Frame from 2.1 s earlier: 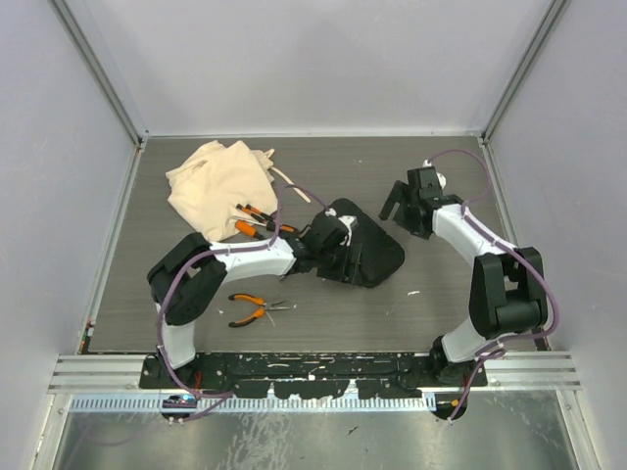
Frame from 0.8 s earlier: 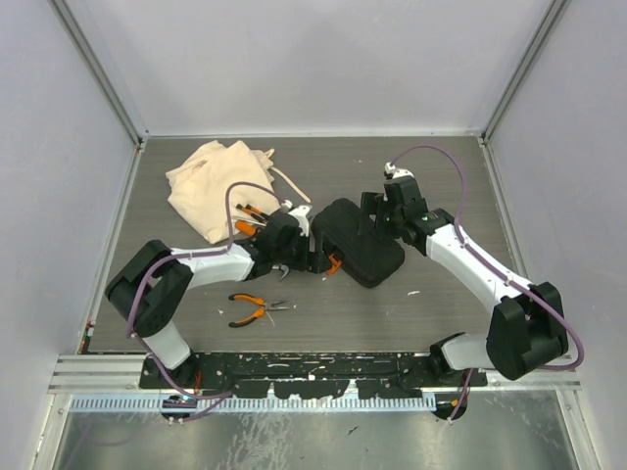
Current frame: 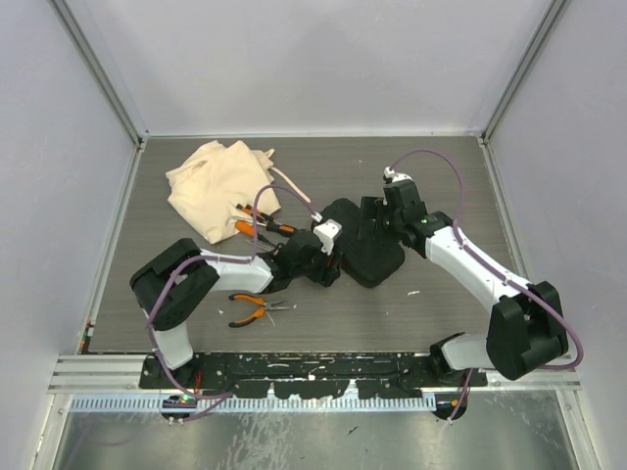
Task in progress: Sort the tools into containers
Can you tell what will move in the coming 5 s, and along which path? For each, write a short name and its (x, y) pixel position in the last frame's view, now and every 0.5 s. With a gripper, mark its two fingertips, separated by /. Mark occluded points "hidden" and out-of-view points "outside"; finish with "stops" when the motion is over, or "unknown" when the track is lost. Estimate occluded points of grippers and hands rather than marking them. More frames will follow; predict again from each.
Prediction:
black plastic tool case: (358, 243) (360, 243) (358, 245) (354, 249) (351, 250) (350, 251) (348, 251) (346, 253) (347, 253) (348, 253) (350, 248)
robot's left gripper: (325, 263)/(339, 273) (327, 266)/(336, 272) (325, 261)/(333, 268) (321, 267)/(329, 273) (311, 273)/(329, 285) (318, 271)/(334, 282) (319, 273)/(328, 279) (316, 268)/(325, 275) (320, 261)/(329, 268) stops
robot's right gripper: (359, 232)/(390, 233) (363, 232)/(394, 234) (364, 233)/(396, 233) (342, 246)/(370, 233) (342, 251)/(370, 236) (349, 241)/(379, 229) (355, 236)/(386, 231) (345, 250)/(375, 241) (335, 247)/(362, 232) (334, 250)/(360, 235) (341, 232)/(370, 220)

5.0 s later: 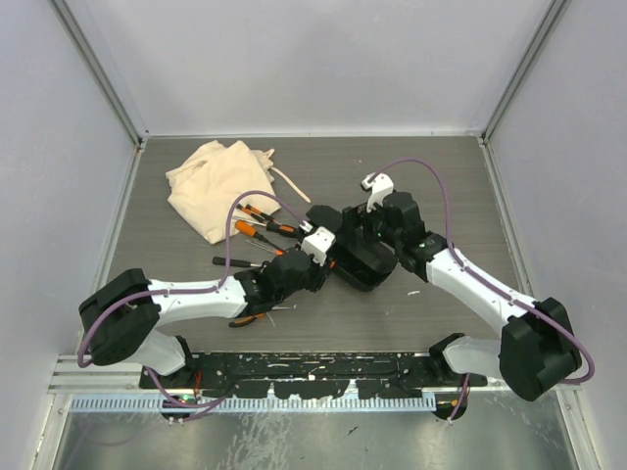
black plastic tool case: (351, 248) (364, 238) (370, 232) (365, 223) (360, 222) (357, 224) (357, 225) (368, 226) (373, 229) stops
robot's left gripper: (320, 261)/(329, 268) (319, 265)/(328, 272) (318, 267)/(327, 274) (311, 250)/(332, 263) (304, 236)/(328, 250) (281, 245)/(307, 258) (278, 247)/(304, 259) (270, 246)/(299, 257) (241, 238)/(275, 238) (223, 233)/(256, 226) (213, 229)/(246, 218)
robot's right gripper: (343, 229)/(373, 217) (399, 201)/(433, 208) (412, 200)/(446, 211) (392, 219)/(423, 227) (357, 207)/(377, 204) (349, 220)/(364, 214) (359, 226)/(371, 222) (366, 226)/(378, 226) (369, 225)/(382, 230) (368, 201)/(392, 204) (342, 199)/(365, 194)

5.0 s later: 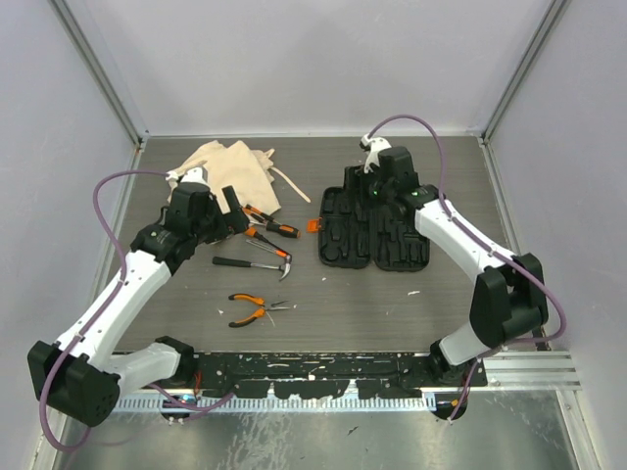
black-handled screwdriver with orange cap: (268, 226) (268, 226) (268, 226) (269, 227) (270, 227) (276, 223) (319, 216) (374, 216) (388, 228) (387, 236) (386, 238)
robot's left gripper: (213, 229)/(246, 218) (208, 232)/(241, 221) (209, 223)/(243, 214) (213, 218)/(247, 210) (216, 218)/(249, 210) (206, 214)/(241, 206) (204, 210)/(239, 201) (214, 213)/(248, 206) (223, 215)/(256, 207) (226, 216)/(259, 208) (229, 215)/(261, 207)
robot's right gripper: (340, 200)/(362, 195) (304, 210)/(324, 200) (279, 232)/(294, 217) (282, 239)/(293, 225) (283, 239)/(290, 230) (284, 235)/(290, 227) (309, 227)/(318, 221) (380, 218)/(391, 220) (385, 236)/(396, 240) (382, 252)/(393, 256) (382, 251)/(396, 256)

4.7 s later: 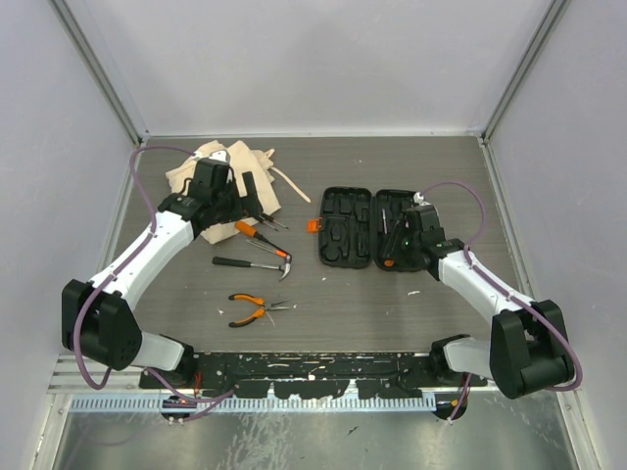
black plastic tool case: (373, 229) (373, 229) (373, 229) (373, 229) (373, 229) (373, 229) (373, 229) (367, 230) (358, 232) stops
black-handled screwdriver with orange cap: (387, 238) (386, 239) (386, 239) (384, 235) (383, 235) (383, 235) (383, 235) (376, 236) (367, 239) stops
robot's left gripper: (228, 216)/(260, 207) (230, 216)/(263, 208) (234, 218)/(266, 210) (235, 219)/(267, 211) (245, 216)/(278, 212) (295, 230)/(326, 237) (334, 239)/(357, 247) (323, 242)/(345, 249) (299, 246)/(322, 253) (303, 220)/(329, 226) (336, 222)/(358, 228)
robot's right gripper: (381, 252)/(393, 256) (384, 243)/(398, 247) (384, 246)/(394, 248) (383, 244)/(390, 246) (388, 236)/(401, 240) (401, 206)/(409, 210) (396, 204)/(404, 208) (395, 209)/(403, 213) (396, 204)/(404, 208) (392, 199)/(401, 205) (392, 199)/(401, 206)

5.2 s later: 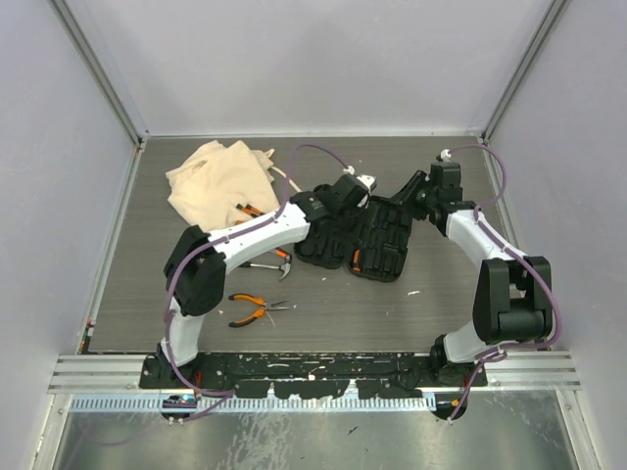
robot's left gripper: (351, 236)/(369, 241) (354, 248)/(366, 252) (358, 251)/(367, 254) (355, 255)/(363, 257) (355, 255)/(362, 257) (355, 255)/(362, 257) (356, 255)/(362, 257) (356, 255)/(362, 257) (355, 255)/(360, 257) stops
robot's right gripper: (392, 200)/(400, 206) (392, 200)/(399, 206) (390, 200)/(397, 205) (389, 203)/(394, 207) (376, 213)/(380, 216) (369, 209)/(372, 211) stops

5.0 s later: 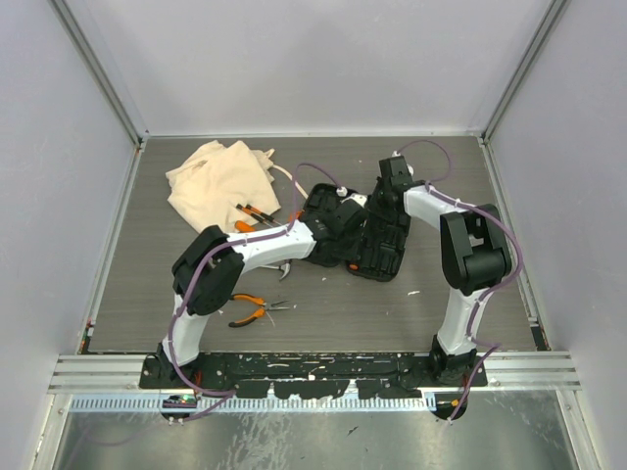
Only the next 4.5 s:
black plastic tool case: (353, 232) (353, 232) (353, 232) (352, 233) (346, 236) (341, 239) (336, 240) (332, 238) (331, 242) (333, 248)
black-handled screwdriver with orange cap: (362, 239) (362, 239) (362, 239) (360, 240) (355, 243) (349, 247) (345, 247) (341, 245) (340, 248) (339, 256)
robot's left gripper: (352, 255)/(357, 256) (351, 257)/(354, 257) (351, 257)/(355, 258) (350, 258)/(353, 259) (342, 263)/(345, 263) (333, 270)/(336, 271) (332, 271)/(335, 272) (332, 270)/(335, 271) (329, 272)/(332, 273) (321, 282)/(325, 284)
robot's right gripper: (370, 214)/(373, 215) (370, 214)/(373, 215) (371, 213)/(373, 214) (371, 215)/(373, 216) (365, 218)/(367, 219) (359, 225)/(361, 226) (356, 227)/(358, 228) (345, 225)/(347, 226) (347, 223)/(349, 224) (360, 237)/(362, 238)

